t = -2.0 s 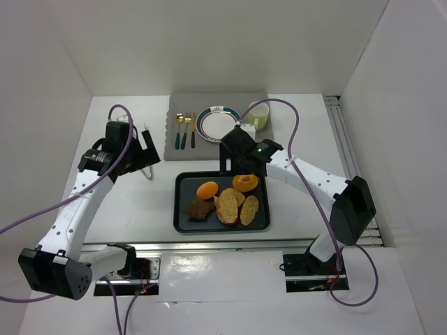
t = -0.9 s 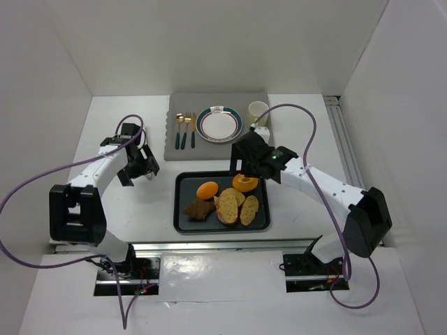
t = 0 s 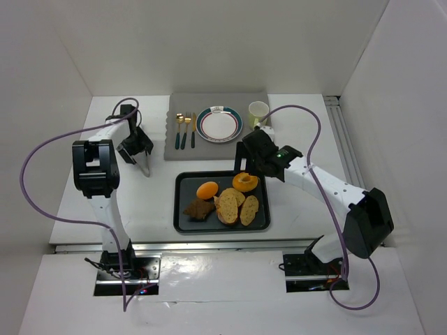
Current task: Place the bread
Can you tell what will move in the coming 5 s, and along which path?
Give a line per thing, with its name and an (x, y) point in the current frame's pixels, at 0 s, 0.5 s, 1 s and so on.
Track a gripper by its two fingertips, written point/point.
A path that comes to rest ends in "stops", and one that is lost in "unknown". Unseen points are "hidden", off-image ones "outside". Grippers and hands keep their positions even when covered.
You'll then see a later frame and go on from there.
metal tongs: (139, 150) (132, 146) (175, 132) (200, 170) (200, 184) (201, 198) (202, 205) (203, 199) (201, 172) (199, 130) (204, 125)
thick oval bread slice: (227, 208) (227, 208) (227, 208) (227, 208) (227, 208) (227, 208) (227, 208) (226, 197) (224, 167) (217, 120) (219, 118)
robot's left gripper: (133, 163)/(148, 153) (130, 152)/(133, 150) (177, 149)/(182, 149) (186, 173)/(199, 176) (194, 192)/(206, 196) (189, 206)/(200, 208) (193, 208)/(203, 209) (194, 211)/(203, 212) (199, 193)/(203, 193) (197, 132)/(201, 132) (200, 130)/(210, 129)
robot's right gripper: (237, 168)/(261, 171) (236, 167)/(259, 169) (241, 140)/(265, 142) (259, 132)/(284, 137) (261, 133)/(285, 139) (259, 135)/(284, 140) (258, 136)/(283, 141) (258, 140)/(282, 145) (257, 141)/(282, 146) (262, 139)/(286, 145) (266, 141)/(290, 148)

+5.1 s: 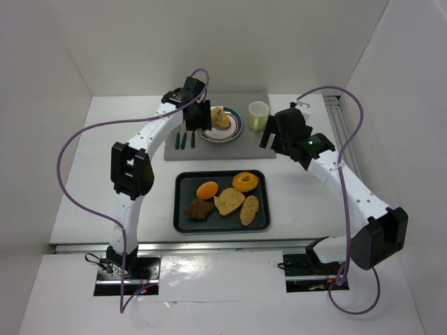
metal tongs: (205, 125) (201, 128) (218, 198) (223, 209) (224, 210) (218, 188) (198, 136) (194, 123) (198, 132) (209, 176) (210, 193)
narrow bread slice: (249, 210) (249, 210) (249, 210) (248, 211) (250, 212) (242, 188) (213, 132) (204, 121) stops
robot's left gripper: (199, 130)/(210, 129) (191, 135)/(202, 135) (210, 205)/(218, 211) (212, 212)/(220, 217) (214, 212)/(220, 216) (213, 190)/(219, 193) (194, 139)/(200, 139) (188, 131)/(198, 129) (183, 126)/(195, 125) (200, 191)/(209, 197) (198, 194)/(208, 201)

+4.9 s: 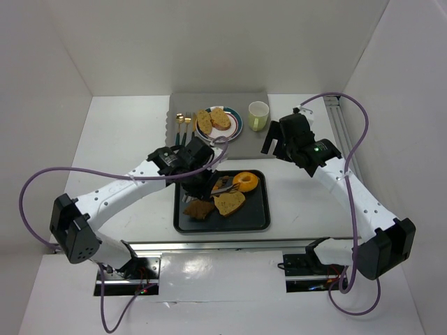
metal tongs: (212, 192) (206, 198) (204, 203) (202, 204) (199, 191) (193, 142) (198, 134) (201, 134) (157, 116) (142, 135) (132, 155)
wide bread slice: (230, 202) (230, 202) (230, 202) (231, 203) (229, 186) (217, 126) stops
robot's left gripper: (199, 192)/(208, 198) (195, 200)/(205, 206) (194, 204)/(202, 209) (194, 211)/(199, 213) (189, 201)/(194, 203) (188, 149)/(193, 149) (195, 142)/(200, 141) (193, 141)/(205, 140) (153, 122)/(162, 120) (137, 150)/(149, 145) (131, 147)/(152, 140)
robot's right gripper: (265, 147)/(290, 154) (265, 147)/(289, 154) (261, 147)/(285, 154) (261, 147)/(285, 154) (257, 148)/(280, 154) stops

